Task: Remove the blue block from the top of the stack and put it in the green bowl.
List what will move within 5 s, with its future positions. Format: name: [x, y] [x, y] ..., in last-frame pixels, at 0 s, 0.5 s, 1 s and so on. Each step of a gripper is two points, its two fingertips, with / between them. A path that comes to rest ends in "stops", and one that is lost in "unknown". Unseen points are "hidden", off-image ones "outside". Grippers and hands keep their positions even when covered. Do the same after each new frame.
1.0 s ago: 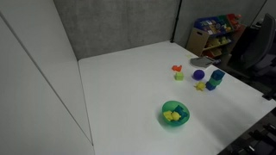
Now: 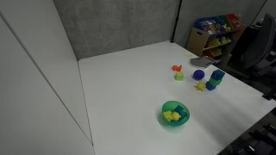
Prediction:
dark blue block: [218, 75] [218, 75] [218, 75] [218, 75] [218, 75] [218, 75] [218, 75] [215, 69] [208, 66] [198, 71] [199, 85]
gripper: outside/[269, 62] [261, 52]/[245, 53] [237, 53]/[222, 54] [227, 58]/[216, 61] [228, 62]/[217, 64] [226, 67]/[216, 69] [225, 72]/[215, 74] [221, 72]/[215, 73] [213, 61]/[206, 62] [204, 69]/[197, 71] [204, 84]/[198, 87]

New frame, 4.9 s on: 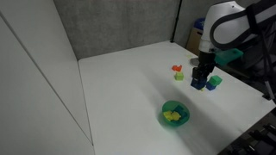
dark blue block: [198, 84] [199, 89] [200, 91] [195, 96] [186, 100] [178, 104] [172, 106] stops
gripper: [204, 80]/[198, 83] [205, 87]/[199, 92] [206, 87]/[199, 92] [202, 89]/[197, 95] [190, 96]/[186, 103] [182, 100]/[177, 106] [180, 99]/[174, 108] [183, 89]/[174, 97] [200, 78]/[191, 84] [225, 61]/[215, 66] [244, 42]/[236, 47]

